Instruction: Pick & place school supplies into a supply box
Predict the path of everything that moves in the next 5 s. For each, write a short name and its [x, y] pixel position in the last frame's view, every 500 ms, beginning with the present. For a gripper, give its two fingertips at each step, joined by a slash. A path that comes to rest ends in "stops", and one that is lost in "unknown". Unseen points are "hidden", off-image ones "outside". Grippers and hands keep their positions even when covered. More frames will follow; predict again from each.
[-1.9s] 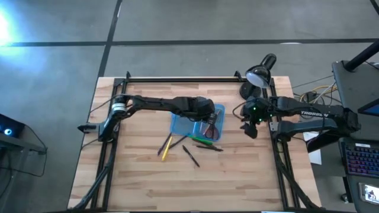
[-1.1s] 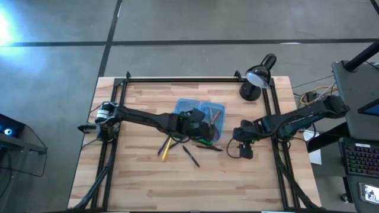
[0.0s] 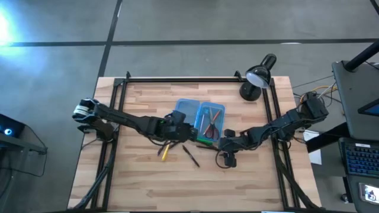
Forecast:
black pen: [210, 148] [210, 147] [211, 147] [212, 144] [215, 132] [215, 123] [207, 124] [203, 125] [203, 125] [203, 124] [202, 121]
robot's left gripper: [190, 125]/[193, 126] [184, 123]/[187, 125] [183, 122]/[186, 124] [183, 122]/[187, 123] [184, 121]/[187, 122] [185, 119]/[188, 120] [185, 120]/[188, 121] [185, 122]/[188, 123] [184, 125]/[187, 126] stops
robot's right gripper: [220, 155]/[220, 148] [216, 152]/[217, 146] [219, 149]/[220, 145] [222, 148]/[223, 147] [229, 145]/[229, 144] [221, 128]/[221, 128] [211, 129]/[213, 129] [227, 132]/[228, 126] [226, 143]/[228, 138] [217, 146]/[218, 143] [213, 137]/[213, 134]

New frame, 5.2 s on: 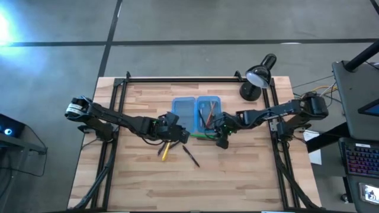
dark red pen: [209, 140] [209, 140] [209, 140] [209, 140] [210, 141] [211, 139] [212, 126] [212, 118] [212, 115] [212, 116] [205, 117]
robot's left gripper: [183, 127]/[186, 129] [183, 127]/[186, 128] [183, 125]/[186, 127] [183, 122]/[186, 123] [183, 121]/[186, 122] [184, 121]/[187, 121] [186, 120]/[189, 120] [187, 120]/[190, 120] [187, 119]/[190, 119] [188, 117]/[191, 118] [189, 121]/[192, 121]
robot's right gripper: [214, 136]/[214, 132] [221, 142]/[221, 136] [216, 141]/[217, 135] [218, 143]/[218, 139] [217, 141]/[217, 139] [216, 142]/[217, 141] [217, 129]/[218, 129] [218, 121]/[219, 121] [218, 122]/[219, 121] [217, 123]/[218, 123] [209, 119]/[210, 118]

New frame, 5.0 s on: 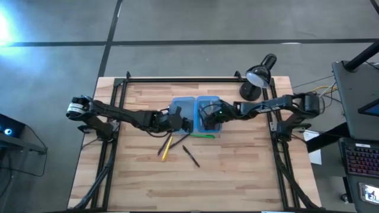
dark grey pen: [165, 144] [165, 144] [165, 144] [165, 144] [165, 143] [166, 141] [191, 117] [213, 108] [214, 111] stops
robot's left gripper: [189, 121]/[192, 121] [172, 134]/[175, 135] [163, 142]/[167, 143] [163, 145]/[168, 147] [163, 145]/[166, 146] [167, 143]/[167, 143] [192, 117]/[192, 117] [214, 109]/[214, 109] [210, 111]/[214, 110] [191, 120]/[196, 120] [177, 137]/[183, 136]
robot's right gripper: [209, 119]/[210, 118] [208, 114]/[213, 110] [210, 115]/[216, 110] [210, 115]/[215, 110] [211, 115]/[216, 110] [213, 109]/[218, 104] [221, 102]/[226, 98] [227, 100]/[232, 96] [228, 101]/[233, 96] [226, 106]/[230, 100] [222, 113]/[225, 106]

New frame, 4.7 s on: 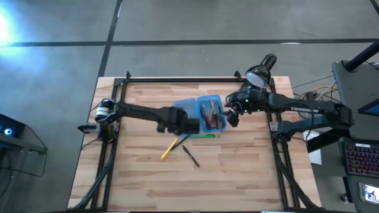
yellow highlighter: [169, 149] [169, 149] [169, 149] [169, 149] [169, 149] [169, 149] [169, 148] [179, 138] [204, 112] [220, 110] [219, 109]
robot's left gripper: [180, 128]/[185, 128] [175, 138]/[180, 138] [160, 137]/[166, 136] [164, 142]/[169, 142] [167, 153]/[171, 155] [167, 152]/[172, 155] [170, 152]/[171, 153] [171, 145]/[172, 145] [205, 114]/[205, 114] [211, 114]/[211, 114] [199, 122]/[199, 123]
robot's right gripper: [223, 113]/[225, 106] [222, 112]/[225, 106] [222, 112]/[224, 106] [222, 112]/[224, 105] [222, 111]/[225, 105] [222, 111]/[225, 105] [222, 111]/[225, 105] [223, 105]/[227, 101] [225, 99]/[230, 95] [230, 102]/[234, 97] [230, 117]/[231, 110]

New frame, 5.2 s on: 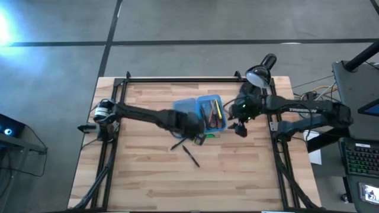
green highlighter: [203, 136] [203, 136] [203, 136] [203, 136] [203, 136] [202, 142] [202, 149] [171, 184] [163, 192] stops
robot's left gripper: [194, 133]/[195, 133] [194, 144]/[194, 145] [190, 145]/[191, 145] [187, 142]/[187, 143] [186, 139]/[187, 139] [186, 136]/[187, 136] [189, 130]/[190, 131] [186, 124]/[187, 124] [172, 143]/[172, 144] [166, 180]/[170, 180] [163, 191]/[170, 191]
robot's right gripper: [228, 127]/[228, 120] [226, 144]/[224, 137] [217, 144]/[217, 136] [208, 141]/[208, 133] [209, 141]/[209, 135] [212, 143]/[212, 142] [211, 142]/[211, 141] [218, 132]/[218, 132] [219, 131]/[219, 131] [219, 131]/[219, 131] [220, 134]/[221, 129]

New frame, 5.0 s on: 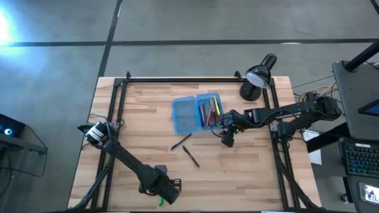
green highlighter: [163, 192] [165, 192] [168, 187] [174, 172] [192, 141] [204, 113] [209, 108] stops
robot's left gripper: [163, 191]/[170, 191] [164, 191]/[169, 192] [168, 185]/[168, 185] [172, 171]/[172, 171] [189, 141]/[189, 141] [203, 105]/[203, 105] [209, 105]/[209, 105] [202, 111]/[206, 112] [184, 138]/[188, 141] [181, 141]/[184, 144] [181, 141]/[185, 143]
robot's right gripper: [220, 134]/[221, 129] [221, 134]/[222, 129] [221, 134]/[223, 128] [221, 129]/[223, 125] [226, 114]/[228, 110] [232, 110]/[235, 107] [232, 111]/[235, 108] [230, 117]/[233, 112] stops

